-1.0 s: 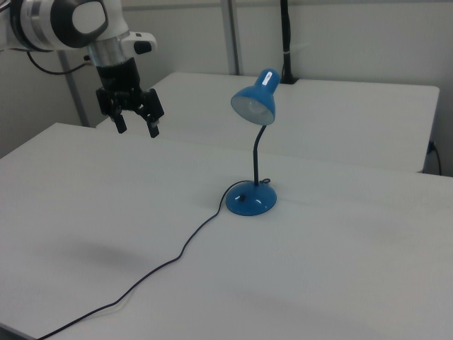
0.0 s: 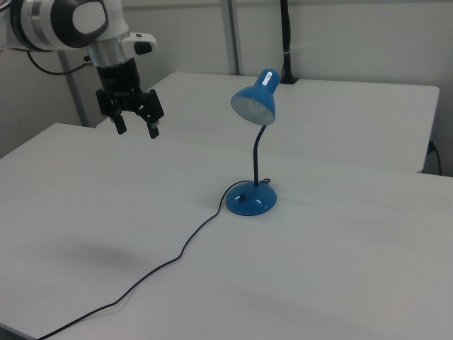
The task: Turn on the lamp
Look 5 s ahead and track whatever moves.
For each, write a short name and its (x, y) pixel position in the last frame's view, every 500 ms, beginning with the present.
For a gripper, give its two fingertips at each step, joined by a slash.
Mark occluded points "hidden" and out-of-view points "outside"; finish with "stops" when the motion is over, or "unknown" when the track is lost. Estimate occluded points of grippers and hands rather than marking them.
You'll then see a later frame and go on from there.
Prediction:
gripper: (155, 137)/(126, 133) (153, 138)/(129, 136) (142, 141)/(142, 141) (144, 142)/(144, 142) (181, 161)/(180, 161) (221, 177)/(221, 177) (232, 187)/(232, 187) (236, 195)/(236, 195) (242, 192)/(241, 192) (245, 193)/(245, 193) (245, 197)/(245, 197)

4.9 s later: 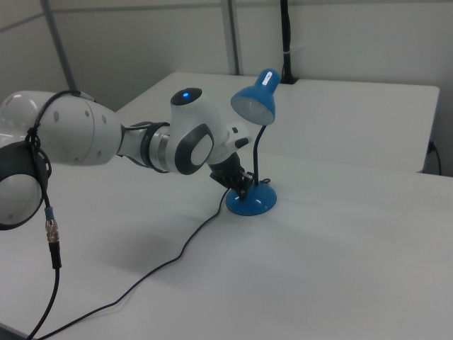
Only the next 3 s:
gripper: (245, 196)/(245, 196) (246, 196)/(246, 196) (246, 196)/(246, 196) (247, 195)/(247, 195) (245, 182)/(245, 182) (201, 178)/(201, 178) (157, 158)/(157, 158)

